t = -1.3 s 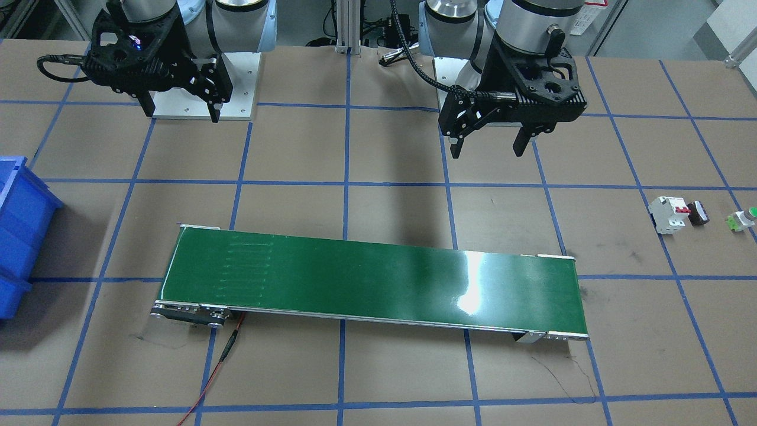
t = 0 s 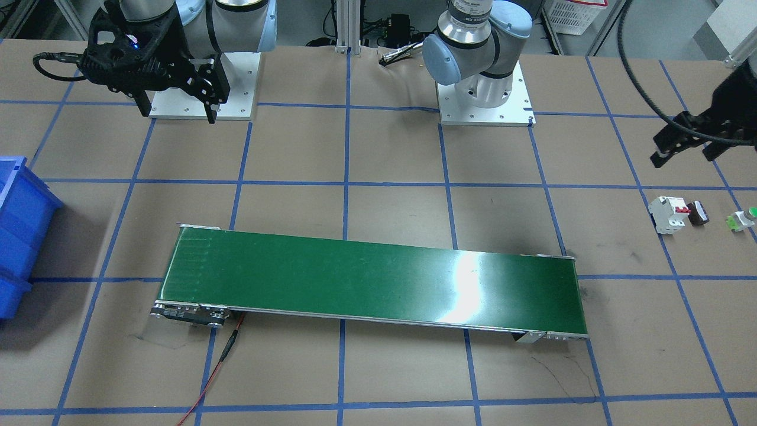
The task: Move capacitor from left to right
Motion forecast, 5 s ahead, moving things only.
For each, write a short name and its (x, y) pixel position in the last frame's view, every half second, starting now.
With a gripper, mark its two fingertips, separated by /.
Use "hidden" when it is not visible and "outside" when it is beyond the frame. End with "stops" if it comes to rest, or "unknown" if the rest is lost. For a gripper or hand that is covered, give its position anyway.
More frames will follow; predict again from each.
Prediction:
robot's left gripper: (703, 157)/(655, 164) outside/(728, 180) outside/(740, 218) outside/(721, 221) (736, 213)/(702, 215) (724, 217)/(691, 217) (718, 223)/(687, 222) (711, 224)/(688, 223) (704, 219)/(690, 219) (692, 210)/(681, 209) (722, 186)/(710, 186)
robot's right gripper: (212, 122)/(152, 116) (213, 122)/(153, 116) (213, 123)/(152, 116) (213, 122)/(153, 116) (219, 124)/(161, 118) (227, 125)/(169, 120) (227, 130)/(170, 126) (226, 125)/(168, 120) (220, 107)/(161, 101) (218, 112)/(159, 105) (216, 115)/(158, 109)

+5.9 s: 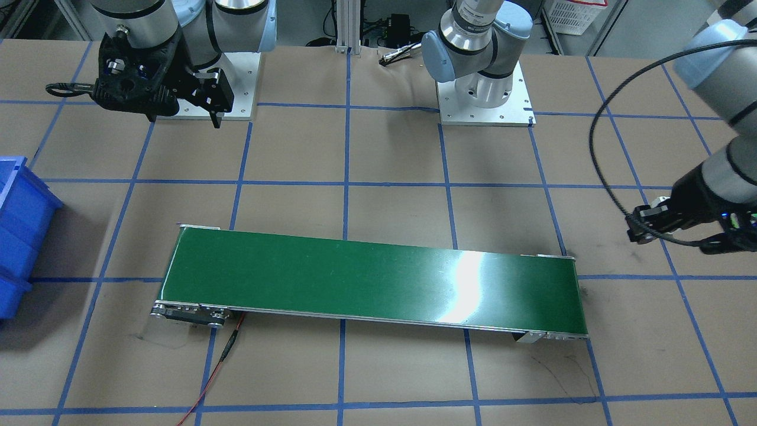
dark cylindrical capacitor: hidden hidden hidden hidden hidden hidden hidden (520, 297) (502, 294) (478, 292) (455, 290)
robot's left gripper: (651, 233)/(634, 235) (579, 258)/(562, 258) (574, 284)/(557, 282) (569, 295)/(553, 293) (567, 302)/(551, 300) (562, 301)/(546, 300) (558, 304)/(541, 302) (544, 298)/(506, 296) (541, 245)/(494, 245) (533, 177)/(481, 178) (528, 156)/(474, 155)
robot's right gripper: (217, 126)/(158, 120) (215, 143)/(155, 137) (212, 146)/(152, 140) (217, 155)/(159, 148) (218, 156)/(160, 149) (220, 162)/(163, 155) (221, 166)/(164, 159) (226, 170)/(170, 165) (237, 188)/(183, 184) (246, 218)/(198, 220) (241, 240)/(197, 248)

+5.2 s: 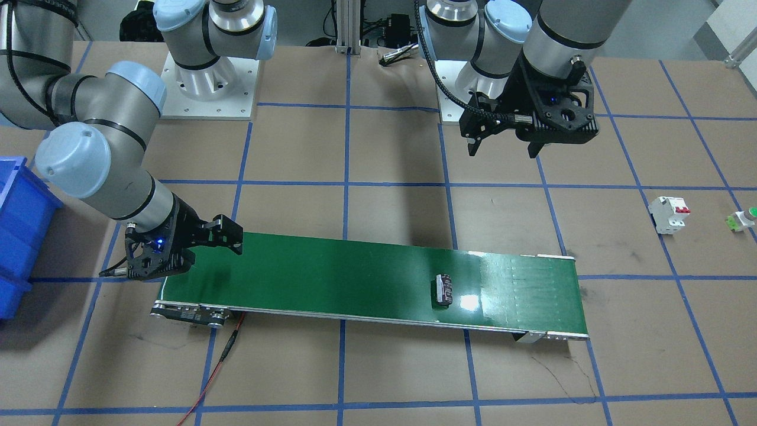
dark cylindrical capacitor: (444, 289) (420, 287) (397, 285) (374, 283) (352, 281) (331, 280) (310, 279) (289, 277) (270, 275) (246, 274) (223, 273)
robot's right gripper: (240, 250)/(197, 259) (239, 255)/(196, 264) (238, 261)/(194, 270) (238, 264)/(195, 271) (239, 264)/(195, 271) (239, 265)/(196, 270) (242, 265)/(200, 266) (247, 265)/(205, 265) (264, 266)/(221, 265) (260, 268)/(220, 268) (246, 266)/(211, 268)

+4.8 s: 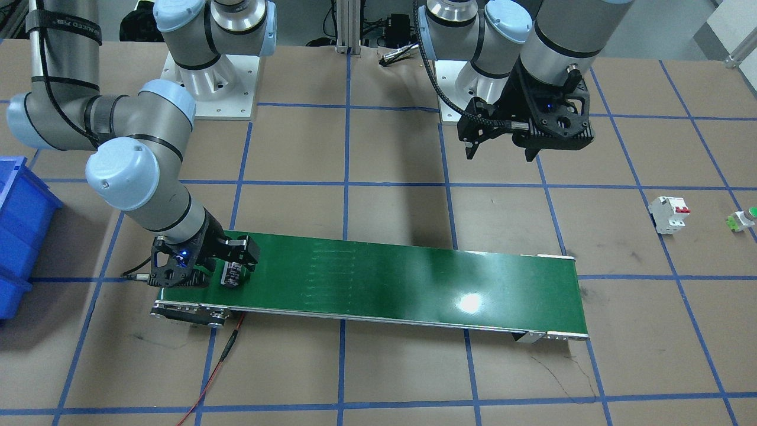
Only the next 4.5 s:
dark cylindrical capacitor: (233, 273) (211, 273) (190, 272) hidden hidden hidden hidden hidden hidden hidden
robot's right gripper: (254, 267)/(216, 267) (231, 266)/(211, 267) (182, 263)/(163, 264) (45, 241)/(23, 243) outside outside outside (3, 188)/outside (110, 173)/(48, 180) (215, 161)/(156, 165)

